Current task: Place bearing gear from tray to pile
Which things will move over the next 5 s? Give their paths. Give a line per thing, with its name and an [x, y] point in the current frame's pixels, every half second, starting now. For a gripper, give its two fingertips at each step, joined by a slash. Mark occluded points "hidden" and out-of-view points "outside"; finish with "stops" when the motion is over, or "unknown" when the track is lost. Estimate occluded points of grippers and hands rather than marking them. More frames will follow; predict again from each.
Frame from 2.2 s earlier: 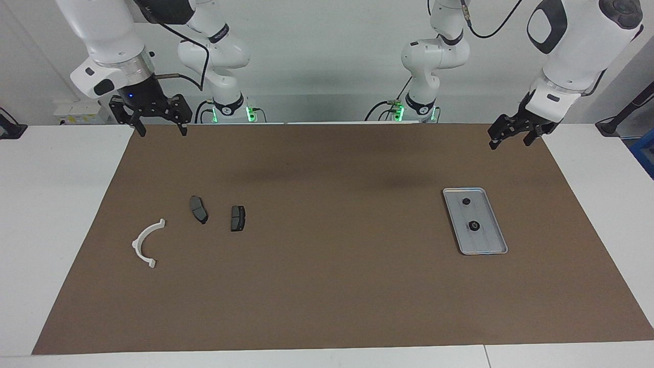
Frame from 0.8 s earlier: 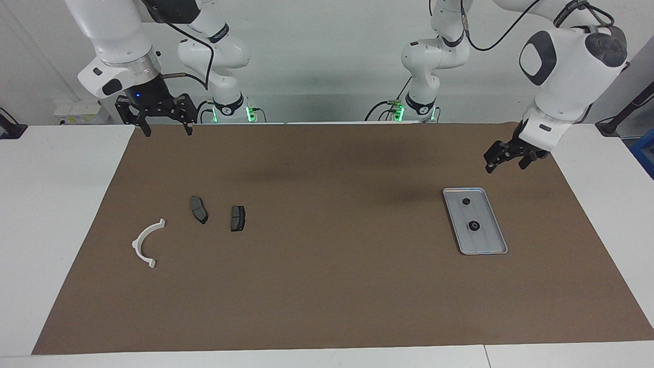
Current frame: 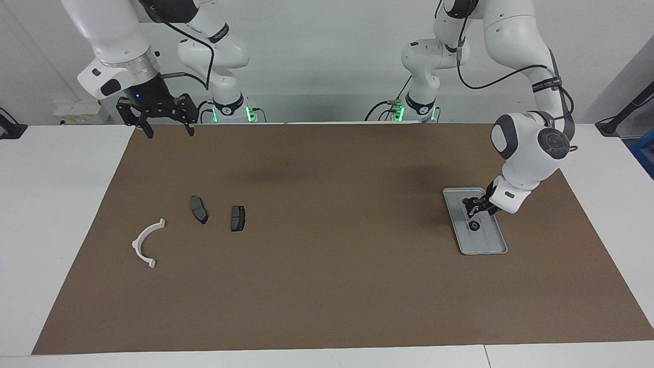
larger black bearing gear: [474, 226] [474, 226] [474, 226] [473, 223] [448, 217] [387, 214] [358, 215] [363, 217] stops
robot's left gripper: [472, 216]/[491, 213] [468, 225]/[486, 221] [470, 228]/[485, 225] [473, 228]/[482, 226] [457, 221]/[466, 218] [378, 215]/[386, 210] [361, 223]/[368, 218] [361, 223]/[371, 216] [402, 207]/[427, 197] [463, 195]/[484, 191] [466, 201]/[481, 198]
robot's right gripper: [153, 136]/[190, 134] [152, 136]/[190, 134] [154, 136]/[191, 134] [154, 136]/[191, 134] [167, 151]/[203, 149] [203, 180]/[235, 179] [206, 190]/[238, 189] [211, 190]/[243, 189] [244, 194]/[274, 195] [298, 195]/[326, 198] [334, 200]/[361, 205]

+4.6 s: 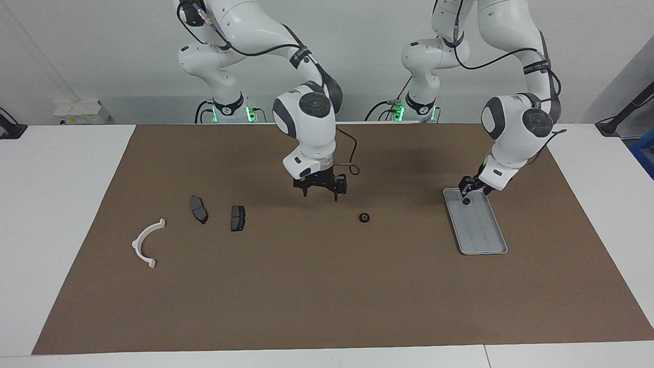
larger black bearing gear: [364, 218] [364, 218] [364, 218] [364, 218] [364, 218] [364, 218] [332, 219] [271, 225] [211, 245] [203, 267] [203, 273]
smaller black bearing gear: [466, 201] [466, 201] [466, 201] [466, 201] [469, 197] [483, 179] [474, 180] [435, 186] [375, 205] [358, 218] [360, 218]
robot's left gripper: [465, 196]/[486, 193] [466, 201]/[479, 199] [463, 201]/[475, 199] [463, 202]/[473, 200] [466, 201]/[472, 200] [483, 180]/[490, 179] [484, 178]/[491, 176] [437, 187]/[443, 184] [358, 213]/[364, 209] [358, 221]/[363, 217] [358, 221]/[372, 213]
robot's right gripper: [308, 196]/[336, 200] [338, 203]/[365, 209] [348, 210]/[375, 215] [350, 214]/[375, 219] [352, 217]/[373, 222] [359, 220]/[369, 222] [349, 221]/[358, 223] [260, 215]/[273, 216] [208, 250]/[220, 250] [198, 270]/[209, 269] [197, 276]/[208, 275]

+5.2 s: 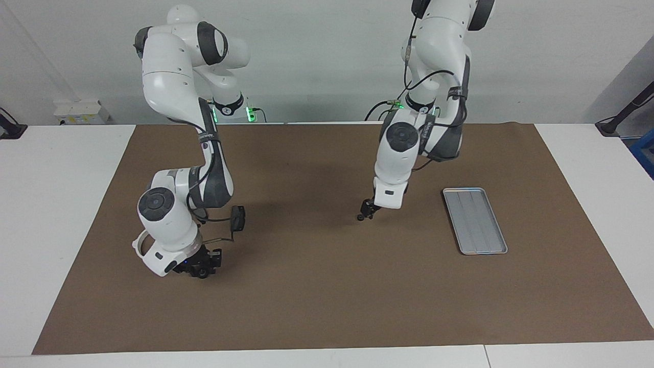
smaller black bearing gear: [360, 218] [360, 218] [360, 218] [360, 218] [360, 218] [360, 218] [342, 224] [298, 240] [256, 263] [234, 276] [235, 275]
robot's left gripper: [373, 217]/[394, 204] [453, 178]/[479, 167] [481, 156]/[509, 147] [483, 159]/[512, 151] [485, 156]/[516, 150] stops
robot's right gripper: [195, 274]/[213, 271] [243, 227]/[275, 230] [327, 200]/[355, 208] [340, 208]/[368, 216] [344, 214]/[370, 222] [348, 216]/[370, 223] [357, 220]/[364, 222] [314, 235]/[321, 237] [248, 265]/[256, 265] [227, 277]/[235, 276] [223, 275]/[244, 273]

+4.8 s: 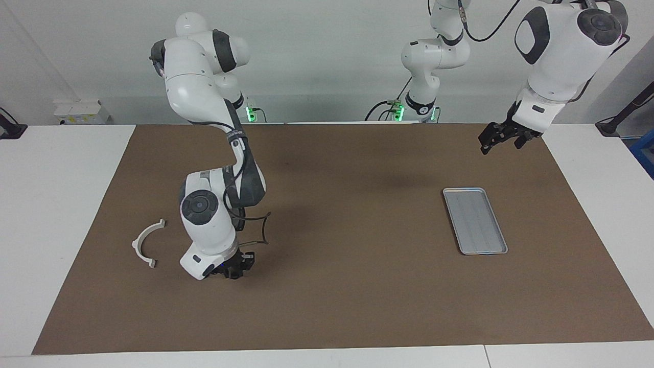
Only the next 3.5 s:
robot's right gripper: [228, 275]/[240, 274] [215, 275]/[247, 271] [202, 276]/[234, 273] [186, 247]/[221, 243] [168, 163]/[206, 161] [160, 123]/[197, 122] [156, 127]/[193, 127] unknown

